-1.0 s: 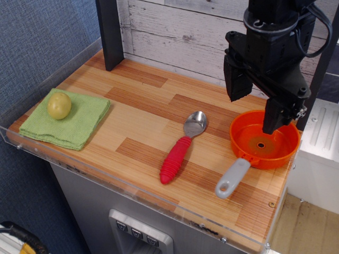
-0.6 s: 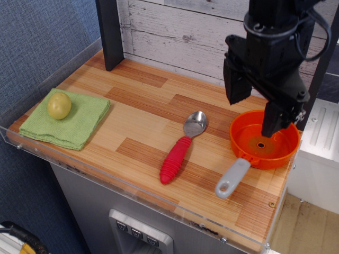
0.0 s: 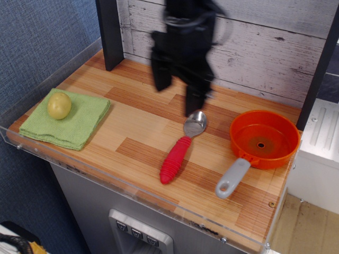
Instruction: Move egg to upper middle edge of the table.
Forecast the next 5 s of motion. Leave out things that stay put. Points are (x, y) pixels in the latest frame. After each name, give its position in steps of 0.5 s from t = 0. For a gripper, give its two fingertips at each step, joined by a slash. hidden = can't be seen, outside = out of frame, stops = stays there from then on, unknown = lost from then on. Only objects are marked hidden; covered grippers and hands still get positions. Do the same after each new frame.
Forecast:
yellow egg: (59, 106) (59, 106) (59, 106) (59, 106) (59, 108) (56, 109) (49, 107) (57, 88) (102, 81) (136, 73) (157, 74)
black robot gripper: (162, 89)/(190, 115) (101, 86)/(128, 105) (59, 90)/(86, 106) (48, 95)/(74, 109) (46, 103)/(72, 115) (46, 108)/(68, 117) (40, 107)/(61, 115) (47, 89)/(70, 97) (92, 81)/(115, 91) (126, 73)/(149, 83) (147, 75)/(169, 83)

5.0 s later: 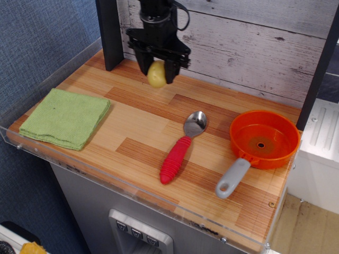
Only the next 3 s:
yellow egg: (157, 74) (174, 82) (180, 87) (181, 88) (183, 89) (179, 87) (176, 84)
black robot gripper: (147, 75)/(169, 83) (162, 83)/(185, 90) (168, 88)/(191, 94) (166, 89)/(193, 95) (165, 89)/(195, 96) (155, 78)/(187, 86) (142, 61)/(175, 69)

